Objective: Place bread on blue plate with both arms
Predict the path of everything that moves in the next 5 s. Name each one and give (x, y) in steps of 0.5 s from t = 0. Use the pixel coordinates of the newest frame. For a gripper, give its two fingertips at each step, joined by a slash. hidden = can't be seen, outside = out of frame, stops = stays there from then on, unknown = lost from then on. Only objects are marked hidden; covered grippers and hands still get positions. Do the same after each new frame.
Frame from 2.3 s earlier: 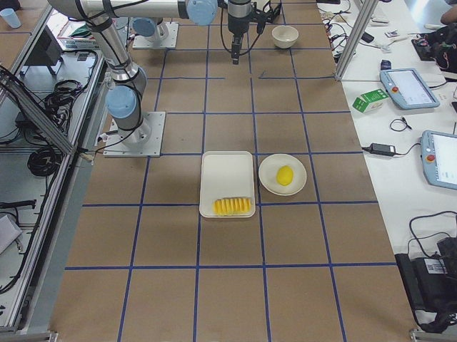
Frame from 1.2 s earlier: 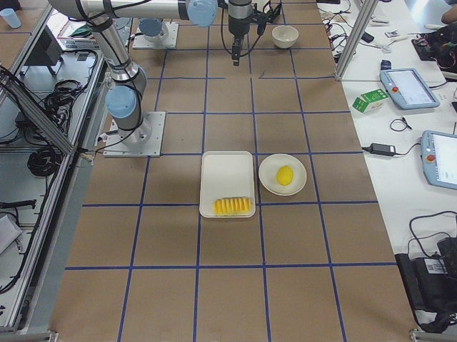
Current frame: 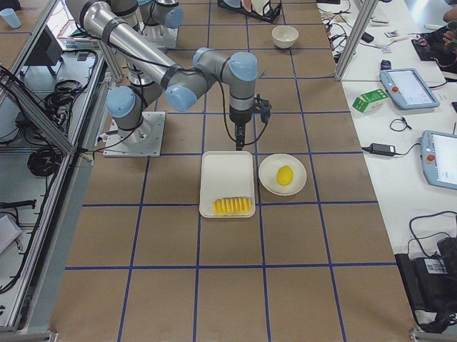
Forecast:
yellow ridged bread: (232, 206) (232, 206) (232, 206) (232, 206) (232, 203) (235, 182) (238, 162) (242, 132) (246, 106) (249, 88) (252, 69)
right gripper: (239, 150)/(239, 145) (242, 191)/(242, 185) (240, 200)/(240, 194) (237, 206)/(237, 199) (235, 208)/(235, 201) (238, 186)/(238, 180) (241, 165)/(241, 159) (245, 134)/(245, 128) (248, 107)/(248, 102) (250, 89)/(250, 84) (252, 70)/(252, 66)

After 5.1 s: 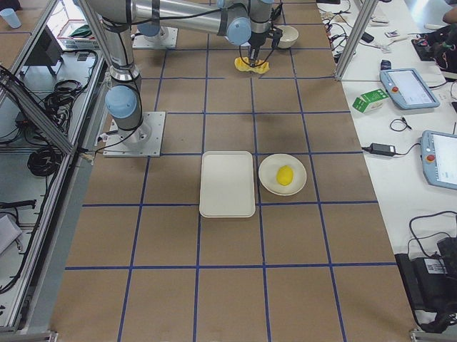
yellow ridged bread: (252, 66) (252, 64) (252, 63) (250, 66) (246, 69) (242, 71) (241, 74) stops
right gripper: (253, 66)/(253, 62) (253, 65)/(253, 61) (254, 64)/(254, 60) (252, 67)/(252, 63) (249, 70)/(249, 66) (245, 73)/(245, 68) (245, 72)/(245, 68) (245, 72)/(245, 68) (245, 71)/(245, 67) (244, 70)/(244, 66) (241, 67)/(241, 63)
left gripper: outside outside (236, 61)/(236, 58) (236, 47)/(236, 45) (235, 43)/(235, 40) (233, 43)/(233, 41) (232, 42)/(232, 39) (231, 40)/(231, 37) outside outside outside

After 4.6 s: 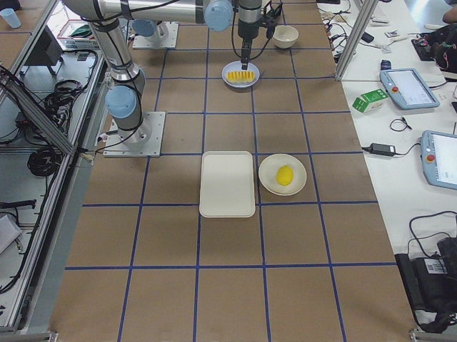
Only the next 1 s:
right gripper: (244, 70)/(244, 66) (240, 66)/(240, 62) (236, 63)/(236, 59)

